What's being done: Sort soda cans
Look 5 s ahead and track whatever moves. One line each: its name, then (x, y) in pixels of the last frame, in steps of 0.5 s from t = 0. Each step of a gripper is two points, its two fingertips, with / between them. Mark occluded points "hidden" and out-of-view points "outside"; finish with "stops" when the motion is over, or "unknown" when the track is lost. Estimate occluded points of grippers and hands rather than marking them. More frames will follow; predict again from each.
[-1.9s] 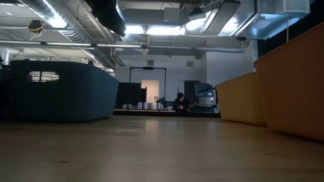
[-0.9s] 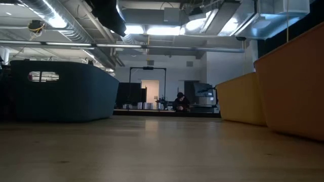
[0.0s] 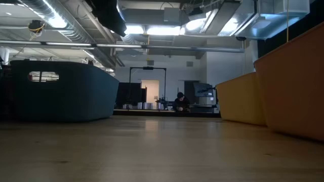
blue and white soda can: hidden hidden hidden hidden hidden hidden hidden (186, 91) (183, 94) (180, 97) (180, 97)
robot's left gripper: (125, 36)/(126, 31) (125, 36)/(126, 31) (125, 36)/(126, 31) (125, 36)/(126, 31) (126, 34)/(127, 30) (126, 34)/(128, 29) (123, 29)/(122, 20) (110, 40)/(107, 32) stops
robot's right gripper: outside outside outside outside outside outside (213, 5)/(210, 19) (187, 73)/(190, 75) (182, 91)/(186, 94) (177, 88)/(183, 92) (191, 43)/(192, 53)

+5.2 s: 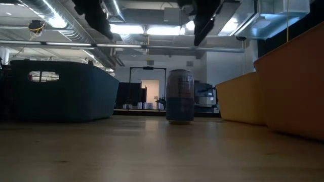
blue and white soda can: (180, 97) (180, 97) (180, 97) (180, 97) (180, 97) (179, 97) (179, 96) (178, 89) (162, 71) (121, 48) (98, 52)
robot's left gripper: (114, 38)/(111, 30) (148, 34)/(149, 24) (178, 58)/(188, 47) (182, 75)/(194, 68) (181, 84)/(194, 78) (175, 92)/(189, 86) (177, 95)/(189, 92) (180, 95)/(191, 93) (163, 53)/(173, 46) (125, 34)/(134, 27) (93, 54)/(103, 49)
robot's right gripper: (197, 31)/(198, 42) (206, 27)/(207, 40) (214, 45)/(215, 56) (217, 43)/(217, 53) (216, 43)/(216, 53) (214, 42)/(215, 52) (213, 42)/(214, 51) (213, 42)/(214, 51) (213, 42)/(214, 51) (211, 42)/(214, 50) (210, 42)/(213, 50)

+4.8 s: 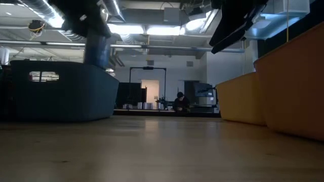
robot's left gripper: (100, 43)/(109, 38) (91, 73)/(101, 70) (88, 86)/(99, 82) (88, 86)/(99, 82) (92, 56)/(101, 50) (92, 45)/(101, 38) (95, 40)/(104, 36) (97, 42)/(105, 38) (98, 42)/(105, 38) (98, 43)/(105, 40) (96, 46)/(103, 43)
robot's right gripper: (210, 42)/(213, 50) (208, 40)/(212, 49) (207, 39)/(211, 48) (207, 39)/(211, 48) (207, 39)/(211, 48) (210, 50)/(222, 50) (228, 64)/(243, 63) (239, 77)/(255, 75) (239, 75)/(255, 71) (257, 75)/(264, 70) (257, 85)/(264, 79)

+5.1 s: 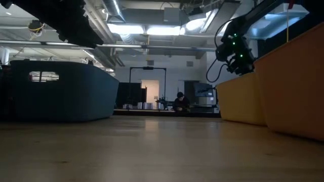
robot's left gripper: (96, 46)/(103, 43) (96, 47)/(103, 44) (96, 47)/(102, 44) (95, 47)/(102, 45) (95, 49)/(101, 47) (95, 49)/(101, 47) (95, 49)/(101, 47) (94, 49)/(100, 48) stops
robot's right gripper: (258, 86)/(264, 81) (259, 91)/(264, 86) (262, 94)/(264, 89) (260, 96)/(262, 92) (261, 95)/(261, 91) (260, 95)/(261, 92) (263, 94)/(263, 89) (262, 97)/(263, 92) (263, 98)/(262, 93) (266, 98)/(264, 94) (257, 87)/(258, 83)

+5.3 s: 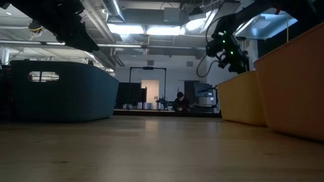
blue and white soda can with lemon logo: hidden hidden hidden (176, 70) (182, 90) (176, 95) (172, 95) (168, 95) (165, 96) stops
robot's left gripper: (93, 51)/(99, 50) (93, 51)/(99, 49) (95, 53)/(101, 49) (98, 57)/(101, 52) (98, 56)/(101, 52) (100, 54)/(102, 49) (100, 54)/(102, 49) (100, 54)/(102, 50) (100, 54)/(102, 49) (119, 50)/(122, 40) (147, 56)/(153, 46)
robot's right gripper: (248, 78)/(251, 73) (214, 65)/(219, 62) (187, 51)/(189, 52) (186, 54)/(185, 58) (190, 73)/(190, 76) (186, 77)/(187, 79) (179, 76)/(181, 79) (168, 74)/(172, 79) (173, 61)/(175, 68) (190, 47)/(191, 53) (200, 43)/(203, 54)

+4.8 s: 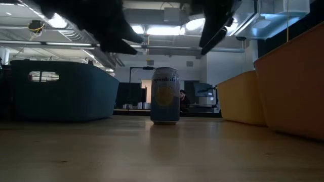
blue and white soda can with lemon logo: (165, 96) (165, 96) (165, 96) (165, 95) (159, 73) (132, 39) (94, 38) (75, 55) hidden hidden hidden
robot's left gripper: (138, 52)/(143, 42) (161, 63)/(170, 53) (169, 83)/(179, 76) (171, 82)/(179, 77) (170, 57)/(178, 47) (135, 27)/(140, 13) (101, 27)/(102, 11) (90, 50)/(92, 40) (88, 73)/(91, 67) (88, 78)/(90, 72) (89, 74)/(90, 67)
robot's right gripper: (201, 44)/(203, 52) (199, 50)/(202, 62) (199, 50)/(202, 64) (198, 50)/(202, 62) (198, 50)/(202, 62) (198, 50)/(201, 62) (197, 51)/(202, 62) (196, 51)/(201, 62) (194, 51)/(200, 62) stops

